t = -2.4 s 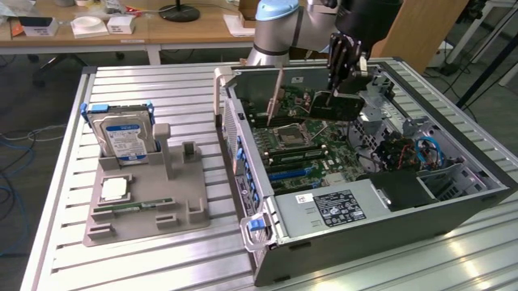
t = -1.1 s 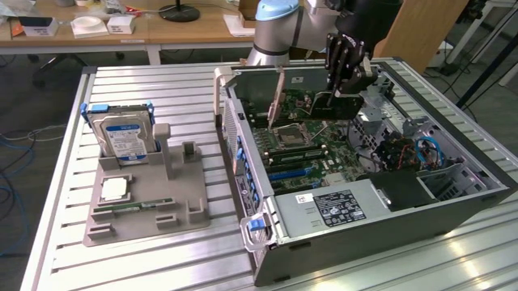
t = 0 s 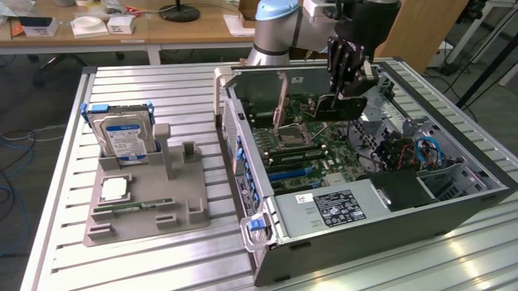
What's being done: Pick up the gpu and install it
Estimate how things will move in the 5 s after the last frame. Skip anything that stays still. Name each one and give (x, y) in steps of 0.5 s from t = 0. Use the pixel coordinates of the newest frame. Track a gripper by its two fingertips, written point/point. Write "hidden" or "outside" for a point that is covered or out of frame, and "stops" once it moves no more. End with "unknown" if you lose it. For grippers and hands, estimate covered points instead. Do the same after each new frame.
graphics card with black heatsink: (321, 107) (320, 110) (319, 113) (317, 117) (315, 121) (312, 125) (309, 129) (307, 133) (305, 136) (304, 140) (303, 142)
gripper: (332, 102)/(336, 108) (331, 104)/(335, 110) (330, 106)/(334, 112) (329, 109)/(332, 115) (327, 113)/(330, 119) (324, 118)/(328, 124) (321, 122)/(325, 128) (318, 126)/(321, 132) (316, 130)/(319, 136) (315, 133)/(318, 139) (314, 137)/(317, 143)

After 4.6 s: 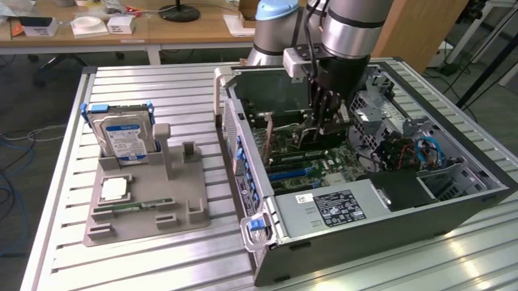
graphics card with black heatsink: (303, 141) (302, 143) (301, 145) (300, 148) (299, 150) (297, 152) (295, 155) (293, 157) stops
gripper: (315, 134)/(318, 140) (313, 138)/(316, 144) (310, 142)/(313, 148) (309, 143)/(312, 149) (308, 144)/(311, 150) (306, 145)/(309, 152) (304, 148)/(307, 155) (302, 151)/(305, 157) stops

